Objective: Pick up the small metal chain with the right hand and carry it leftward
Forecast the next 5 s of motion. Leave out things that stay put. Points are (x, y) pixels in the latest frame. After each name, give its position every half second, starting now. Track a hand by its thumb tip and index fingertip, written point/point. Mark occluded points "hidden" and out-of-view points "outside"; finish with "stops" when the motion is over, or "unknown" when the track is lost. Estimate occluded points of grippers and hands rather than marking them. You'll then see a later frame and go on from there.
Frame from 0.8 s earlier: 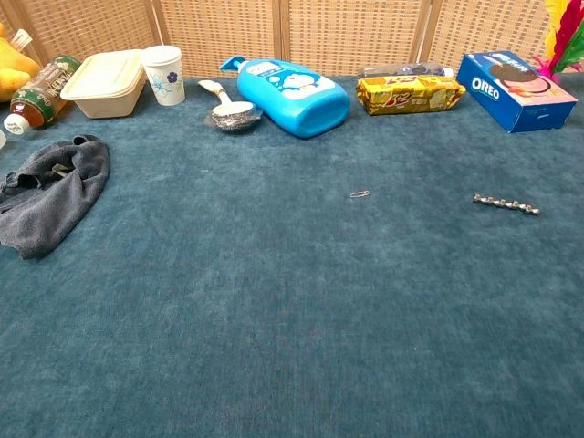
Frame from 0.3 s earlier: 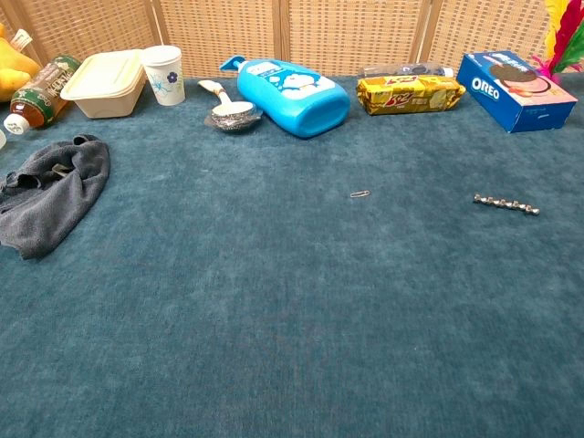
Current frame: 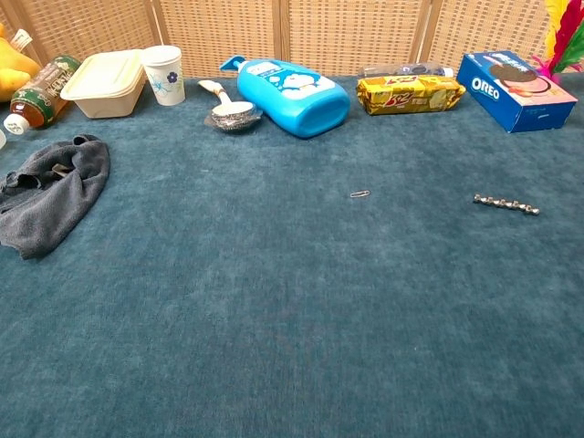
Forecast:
right robot hand: outside (566, 208)/(557, 170) (556, 214)/(547, 178) (548, 216)/(543, 186) (545, 216)/(541, 191) (540, 217)/(537, 195) (530, 218)/(528, 199) (529, 217)/(527, 200) (528, 218)/(526, 202) stops

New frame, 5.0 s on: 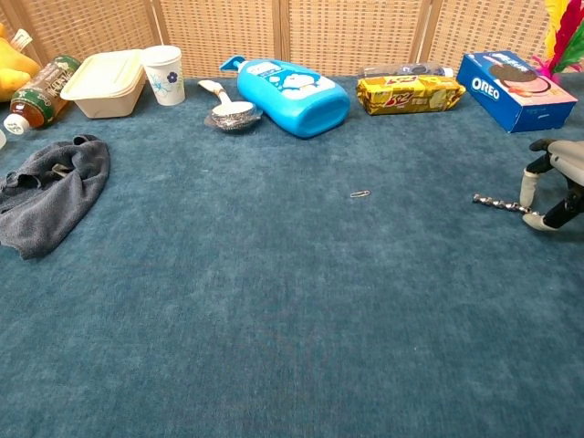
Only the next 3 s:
small metal chain: (506, 206) (504, 207) (501, 205) (496, 195) (485, 179) (454, 159) (401, 158)
right robot hand: (525, 217)/(525, 205) (521, 218)/(523, 207) (517, 215)/(519, 203) (509, 201)/(512, 190) (493, 181)/(495, 170) (459, 161)/(462, 150) (406, 160)/(408, 149)

